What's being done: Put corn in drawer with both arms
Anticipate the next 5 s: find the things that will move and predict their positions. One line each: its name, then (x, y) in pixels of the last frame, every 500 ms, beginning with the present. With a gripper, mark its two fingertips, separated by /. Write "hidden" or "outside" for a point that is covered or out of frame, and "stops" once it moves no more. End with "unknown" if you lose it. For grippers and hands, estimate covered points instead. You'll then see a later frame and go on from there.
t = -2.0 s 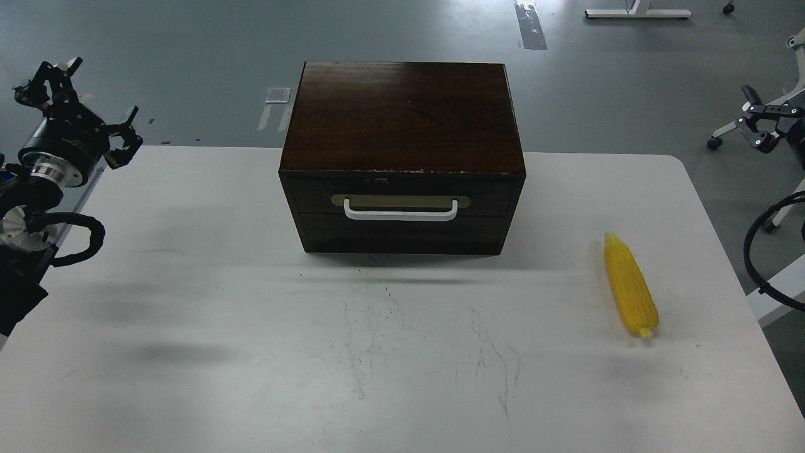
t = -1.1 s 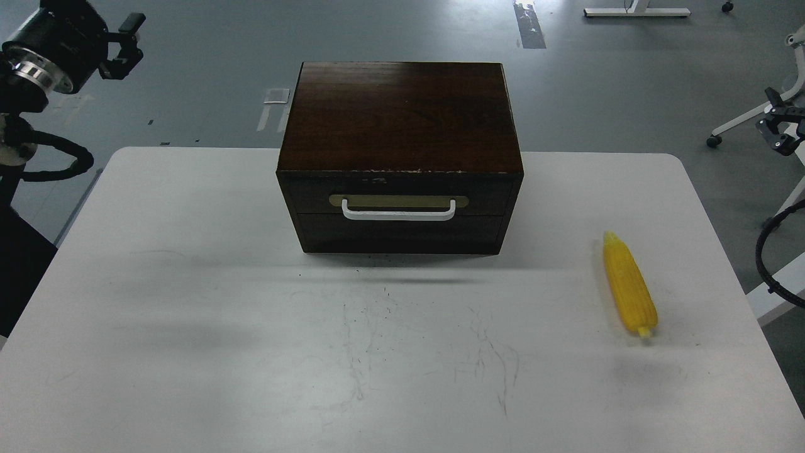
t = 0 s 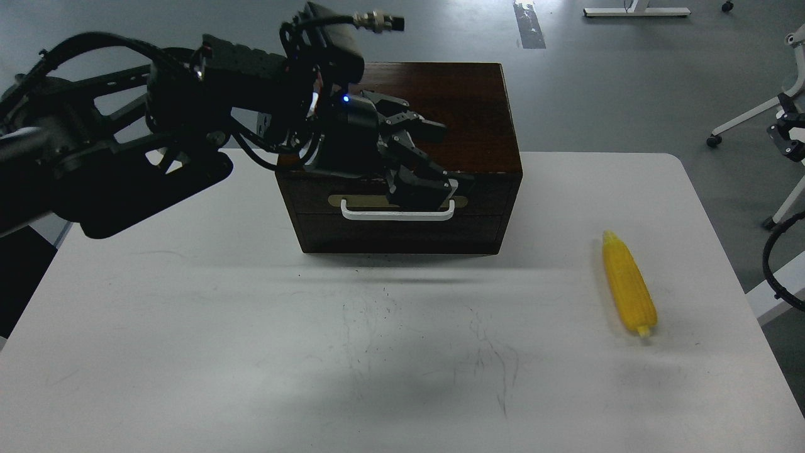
dark wooden drawer with white handle: (400, 198) (400, 198) (400, 198) (400, 198) (400, 198) (401, 202) (401, 208) (401, 215) (401, 217) stops
robot's left gripper: (472, 173)/(445, 126) (399, 253)/(391, 202) (393, 246)/(387, 194) (392, 248)/(387, 201) (390, 249)/(385, 203) (389, 249)/(386, 222) (399, 263)/(398, 235) (405, 279)/(406, 250) (405, 284)/(405, 254) (407, 296)/(409, 266) (408, 309)/(412, 251)
robot's right gripper: outside/(796, 83) outside outside outside outside stops

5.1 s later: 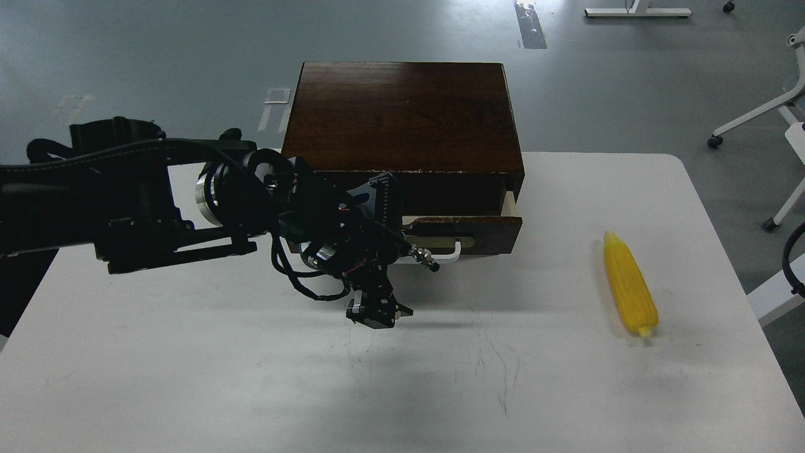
yellow corn cob: (630, 284) (630, 284) (630, 284) (630, 284) (630, 284) (630, 284) (629, 284) (623, 265) (616, 130) (501, 86) (440, 124)
robot's left gripper: (407, 308)/(412, 249) (435, 290)/(432, 228) (485, 54)/(456, 78) outside outside outside/(129, 25) outside/(125, 21) outside/(121, 22) outside/(108, 16) outside/(97, 11) outside/(78, 3)
robot's right gripper: outside outside outside outside/(787, 25) (632, 143)/(665, 173) (625, 266)/(671, 274) (620, 274)/(657, 277) (615, 272)/(621, 272) (614, 106)/(617, 106) (492, 55)/(495, 52) (427, 154)/(428, 149)

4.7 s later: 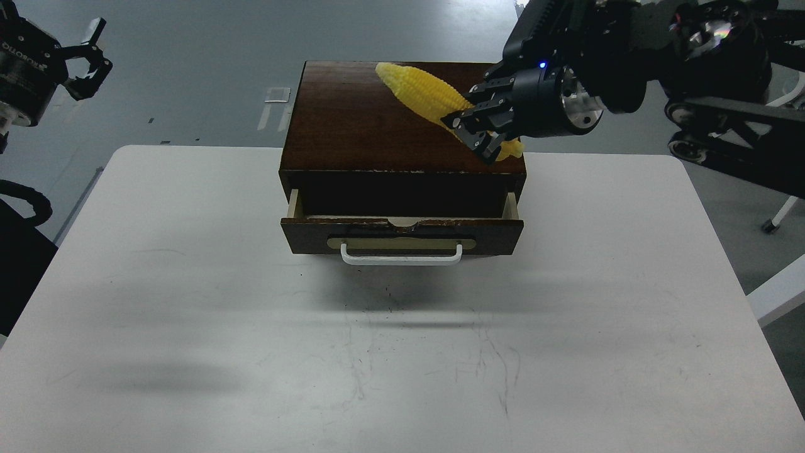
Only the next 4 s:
yellow corn cob: (448, 109) (433, 138) (418, 166) (411, 188) (418, 191) hidden hidden hidden hidden
robot's left gripper: outside/(85, 5) outside/(75, 1) outside/(71, 0) outside/(68, 0) outside outside/(71, 0) outside/(109, 11) outside/(131, 32) (95, 1)/(160, 44)
robot's right gripper: (449, 108)/(451, 105) (410, 171)/(411, 166) (406, 197)/(410, 172) (412, 208)/(421, 163) (408, 169)/(430, 110) (453, 6)/(500, 12) outside outside (788, 19)/(711, 48)

